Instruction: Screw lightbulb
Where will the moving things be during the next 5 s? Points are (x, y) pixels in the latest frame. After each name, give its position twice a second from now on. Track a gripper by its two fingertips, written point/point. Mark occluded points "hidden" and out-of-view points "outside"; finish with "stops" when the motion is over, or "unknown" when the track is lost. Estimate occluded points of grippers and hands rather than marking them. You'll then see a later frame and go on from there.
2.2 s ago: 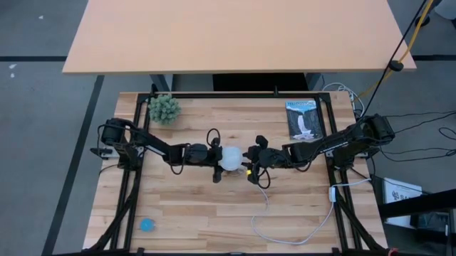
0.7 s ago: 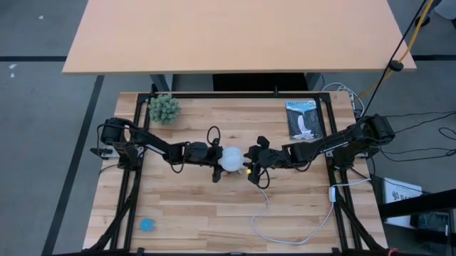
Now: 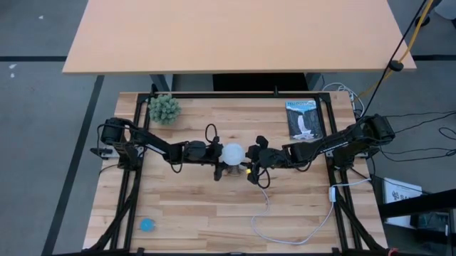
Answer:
robot's left gripper: (236, 155)/(237, 163) (237, 156)/(237, 164) (237, 158)/(237, 167) (237, 159)/(237, 168) (237, 159)/(237, 168) (237, 159)/(237, 168) (237, 159)/(237, 168) (237, 158)/(237, 170) stops

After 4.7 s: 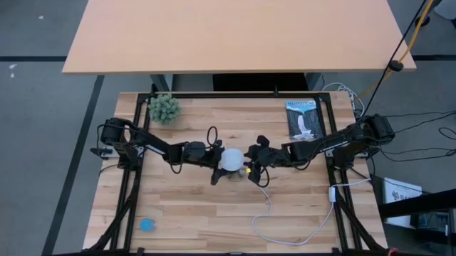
robot's right gripper: (241, 162)/(243, 156) (241, 162)/(243, 156) (244, 163)/(246, 157) (243, 160)/(244, 158) (255, 155)/(255, 154) (259, 161)/(259, 161) (242, 162)/(242, 162) (240, 164)/(240, 164) stops

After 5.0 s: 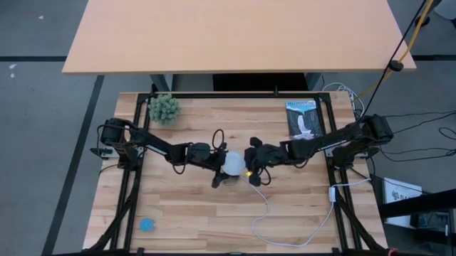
white lightbulb: (233, 164) (232, 168) (231, 174) (229, 177) (230, 177) (231, 179) (235, 178) (240, 180) (272, 210) (300, 230) (305, 230)
robot's left gripper: (240, 163)/(238, 176) (238, 163)/(237, 175) (234, 164)/(233, 176) (231, 168)/(230, 180) (231, 166)/(231, 177) (232, 168)/(232, 179) (234, 168)/(233, 178) (234, 167)/(234, 173) (234, 151)/(236, 157) (232, 151)/(234, 157) (229, 153)/(231, 160)
robot's right gripper: (238, 164)/(238, 164) (238, 165)/(238, 165) (234, 165)/(234, 165) (232, 169)/(232, 169) (231, 168)/(231, 168) (231, 168)/(231, 168) (236, 167)/(236, 167) (239, 166)/(239, 166) (244, 153)/(244, 153) (285, 154)/(285, 154) (301, 179)/(301, 179)

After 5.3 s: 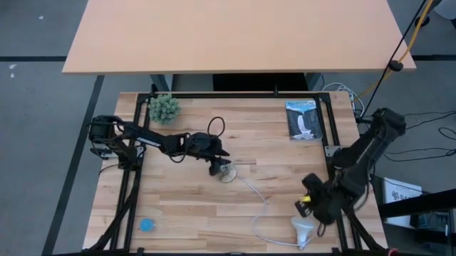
white lightbulb: (303, 230) (303, 230) (304, 223) (307, 207) (312, 210) (317, 212) (310, 209) (292, 211) (277, 221) (282, 218) (290, 212)
robot's right gripper: (304, 203)/(304, 203) (299, 242)/(299, 242) (287, 211)/(287, 211) (295, 226)/(296, 226) (297, 232)/(302, 231) (314, 235)/(318, 233) (315, 213)/(319, 211) (309, 226)/(314, 225) (288, 233)/(297, 225) (279, 234)/(288, 223) (291, 224)/(305, 217)

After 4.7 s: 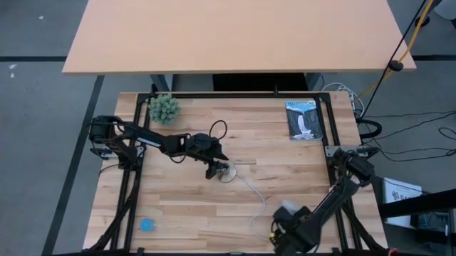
white lightbulb: (288, 213) (291, 210) (292, 204) (293, 198) (287, 187) (280, 178) (257, 172) (236, 161) (216, 131) (222, 137) (230, 141)
robot's left gripper: (228, 159)/(228, 166) (228, 159)/(228, 166) (228, 161)/(228, 168) (228, 162)/(228, 169) (228, 162)/(228, 169) (228, 162)/(227, 169) (230, 165)/(229, 172) (215, 157)/(213, 166) (205, 147)/(206, 155) (204, 137)/(206, 145) (204, 145)/(205, 153)
robot's right gripper: (283, 231)/(294, 221) (288, 214)/(301, 207) (286, 216)/(298, 208) (284, 207)/(298, 204) (282, 193)/(293, 191) (283, 185)/(288, 183) (252, 185)/(257, 181) (231, 172)/(235, 167) (215, 143)/(216, 138) (225, 142)/(225, 138) (235, 149)/(235, 144)

